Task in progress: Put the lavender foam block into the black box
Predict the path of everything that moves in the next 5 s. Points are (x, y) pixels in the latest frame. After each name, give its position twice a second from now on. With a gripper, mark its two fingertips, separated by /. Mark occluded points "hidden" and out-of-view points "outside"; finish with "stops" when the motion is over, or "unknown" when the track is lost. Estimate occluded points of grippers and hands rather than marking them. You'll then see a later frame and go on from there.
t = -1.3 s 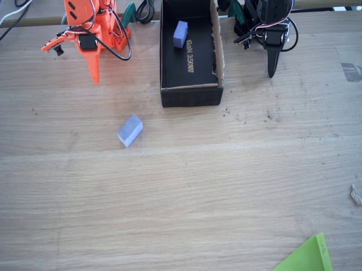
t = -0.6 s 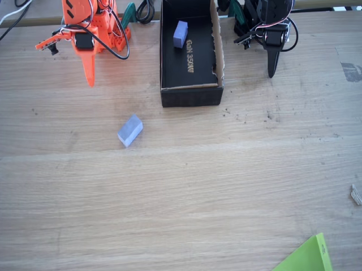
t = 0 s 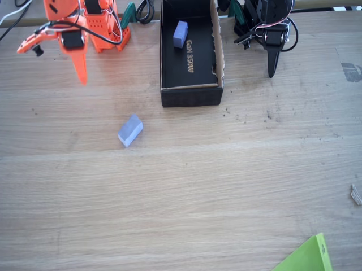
left gripper: (84, 84)/(84, 82) (98, 83)/(97, 81) (113, 81)/(111, 79) (123, 81)/(122, 80) (119, 88)/(117, 86) (118, 93)/(116, 91) (122, 100)/(120, 99) (125, 103)/(122, 101) (125, 107)/(123, 105) (133, 114)/(124, 107) (136, 120)/(123, 108)

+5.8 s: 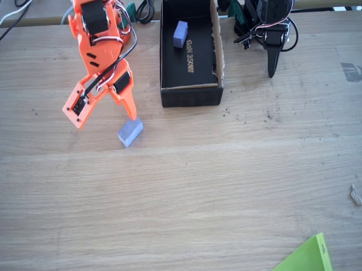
lavender foam block: (130, 131) (130, 131) (130, 131) (130, 130) (128, 125) (126, 119) (123, 106) (114, 58) (180, 38) (192, 50) (193, 59)
left gripper: (134, 120)/(120, 106) (136, 126)/(122, 112) (136, 133)/(122, 118) (135, 137)/(122, 123) (133, 133)/(121, 120) (131, 128)/(121, 116) (127, 115)/(119, 104) (119, 69)/(111, 58) (187, 45)/(174, 40) (201, 43)/(186, 40) (180, 55)/(168, 53)

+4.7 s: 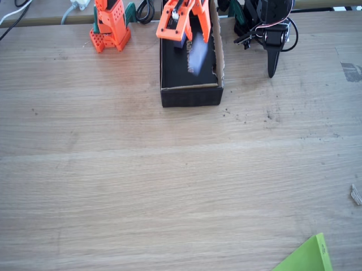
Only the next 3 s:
lavender foam block: (197, 55) (190, 62) (183, 69) (180, 72) stops
left gripper: (206, 42)/(191, 40) (162, 64)/(153, 62) (118, 86)/(115, 84) (99, 94)/(98, 92) (95, 92)/(95, 90) (95, 90)/(94, 88) (99, 86)/(98, 84)

